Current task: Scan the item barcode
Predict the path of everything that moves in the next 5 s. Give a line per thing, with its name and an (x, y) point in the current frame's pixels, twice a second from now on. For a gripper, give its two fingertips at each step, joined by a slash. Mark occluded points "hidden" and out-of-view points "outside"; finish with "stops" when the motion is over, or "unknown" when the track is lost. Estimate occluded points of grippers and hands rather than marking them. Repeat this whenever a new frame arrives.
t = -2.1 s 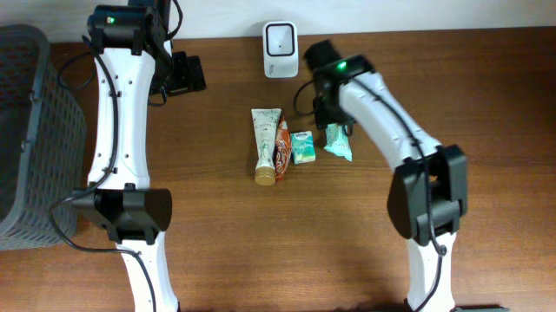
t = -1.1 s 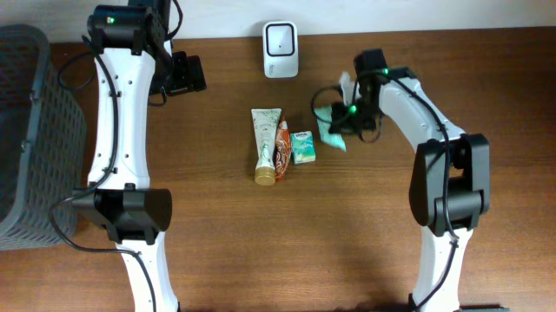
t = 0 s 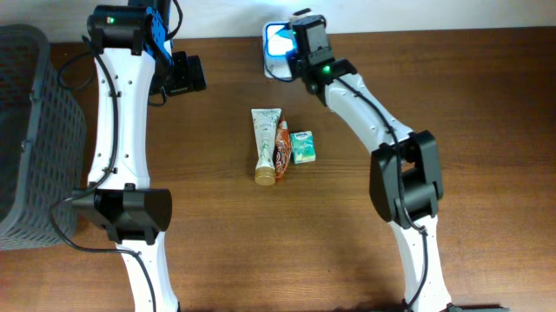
teal soft pouch: hidden (499, 88) (526, 137) stops
small green tissue pack: (302, 147) (302, 147) (302, 147) (302, 147) (302, 147) (302, 147) (306, 136) (314, 114) hidden hidden hidden
robot's right gripper: (313, 47)/(313, 47) (506, 82)/(507, 82) (507, 91)/(528, 107) (407, 90)/(428, 104) (305, 129)/(335, 127) (302, 153)/(320, 155) (306, 146)/(306, 146) (320, 108)/(321, 108) (305, 26)/(306, 26) (299, 41)/(299, 41) (383, 49)/(384, 49)

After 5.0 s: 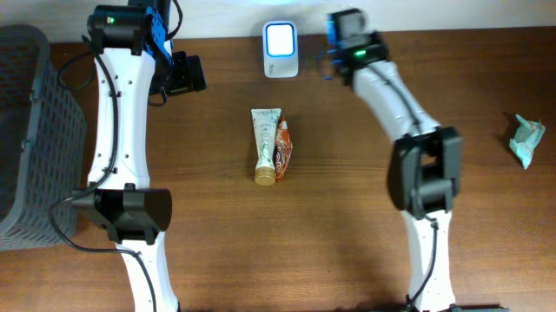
teal soft pouch: (526, 140) (526, 140) (531, 143) (537, 147) stops
red snack bar: (282, 149) (282, 149) (282, 149) (282, 149) (282, 149) (289, 149) (300, 147) (313, 144) (312, 144) (314, 121) (308, 90)
robot's right gripper: (383, 49)/(384, 49) (492, 109)/(492, 109) (500, 119)/(540, 132) (418, 34)/(454, 46) (288, 130)/(313, 131) (275, 155)/(300, 155) (310, 153)/(325, 151) (300, 137)/(319, 129) (306, 146)/(314, 142) (301, 106)/(301, 106) (310, 94)/(310, 94)

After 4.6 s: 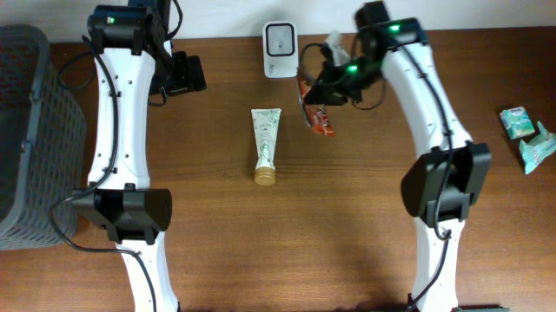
red snack bar: (315, 106) (305, 85) (294, 63) (290, 47) (335, 48) (469, 84) (493, 106) stops
white tube with gold cap: (266, 146) (266, 146) (266, 146) (266, 146) (266, 146) (266, 146) (266, 146) (266, 146) (266, 146) (268, 143) (291, 89)
robot's right gripper: (307, 101)/(307, 101) (308, 94)/(308, 94) (301, 80)/(302, 80) (269, 19)/(269, 19) (317, 29)/(317, 29) (503, 81)/(508, 83) (485, 97)/(502, 104) (365, 76)/(377, 84) (274, 130)/(289, 129) (267, 150)/(269, 150) (284, 55)/(284, 55)

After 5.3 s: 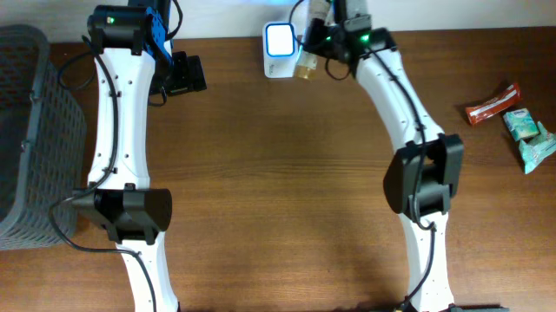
white tube with gold cap: (313, 36) (321, 49) (378, 58) (481, 105) (506, 128) stops
robot's right gripper: (306, 38)/(307, 38) (287, 44)/(288, 44) (334, 56)/(335, 56) (507, 110)/(507, 111) (511, 97)/(546, 122) (505, 84)/(548, 120) (432, 178)/(487, 194) (424, 199)/(476, 213) (414, 202)/(465, 210) (385, 191)/(431, 179) (385, 187)/(433, 172)

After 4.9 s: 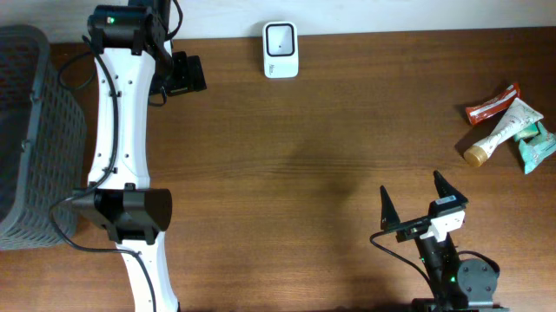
robot's left gripper: (153, 100)/(199, 89) (153, 100)/(199, 89) (153, 100)/(199, 89) (153, 100)/(199, 89) (153, 100)/(199, 89) (153, 100)/(198, 89) (154, 99)/(199, 88) (152, 104)/(203, 95) (149, 179)/(197, 168) (140, 215)/(186, 206) (131, 201)/(175, 190)
robot's right gripper: (384, 187)/(432, 172) (395, 184)/(443, 177) (403, 186)/(450, 187) stops

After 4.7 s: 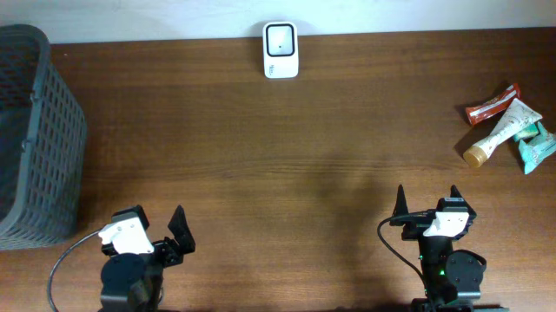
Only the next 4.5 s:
robot's left gripper: (134, 220)/(179, 207) (129, 197)/(172, 186) (130, 196)/(175, 188) (134, 201)/(180, 195) stops

